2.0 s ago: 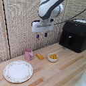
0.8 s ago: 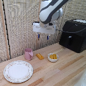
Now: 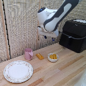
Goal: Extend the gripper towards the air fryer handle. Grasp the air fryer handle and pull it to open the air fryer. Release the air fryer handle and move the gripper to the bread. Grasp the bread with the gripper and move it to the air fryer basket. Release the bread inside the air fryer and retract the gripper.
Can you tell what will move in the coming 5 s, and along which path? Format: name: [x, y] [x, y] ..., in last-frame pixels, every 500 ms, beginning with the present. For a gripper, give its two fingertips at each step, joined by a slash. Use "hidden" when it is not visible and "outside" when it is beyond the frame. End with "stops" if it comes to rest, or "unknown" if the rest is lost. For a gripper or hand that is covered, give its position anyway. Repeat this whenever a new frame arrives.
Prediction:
black air fryer basket: [73, 41] [73, 41] [73, 41] [73, 41] [73, 41] [73, 41] [73, 41] [73, 41] [72, 42] [71, 42] [69, 43]
gripper: [53, 40]/[47, 39] [57, 40]/[51, 38] [61, 38]/[56, 36] [65, 39]/[60, 37] [69, 40]/[64, 37] [73, 40]/[67, 38] [73, 41]/[68, 39] [71, 41]/[68, 40] [70, 42]/[67, 41] [67, 42]/[65, 41] [65, 42]/[63, 42]

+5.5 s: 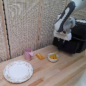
black air fryer basket: [68, 43] [68, 45] [67, 45] stops
gripper: [64, 43]/[61, 42] [62, 47]/[59, 46] [62, 48]/[59, 47] [61, 43]/[57, 42] [60, 39]/[53, 37] [56, 39]/[49, 38] [49, 41]/[42, 41] [46, 46]/[39, 46] [47, 48]/[39, 49] [45, 50]/[39, 52] [45, 53]/[38, 55]

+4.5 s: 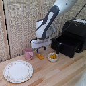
golden bread piece: [40, 56] [40, 56] [40, 56] [40, 56] [40, 56] [41, 56] [41, 55] [44, 45] [48, 37] [50, 32] [57, 29]
pink mug: [29, 54] [29, 54] [29, 55] [28, 55] [27, 55] [26, 55] stops
gripper: [45, 50]/[39, 52] [45, 53]/[38, 55] [46, 53]/[39, 55] [45, 54]/[39, 56] [44, 56]/[38, 58] [44, 56]/[39, 57] [44, 53]/[40, 55] [46, 44]/[42, 45] [50, 36]/[45, 37] [52, 32]/[48, 32] [60, 29]/[55, 29]

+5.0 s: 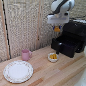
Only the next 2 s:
golden bread piece: [57, 29] [61, 32] [65, 35] [67, 41] [67, 44]
gripper: [60, 29]/[55, 29] [66, 31]/[61, 31] [69, 36]/[64, 35] [71, 41]/[67, 40] [71, 45]/[67, 44]

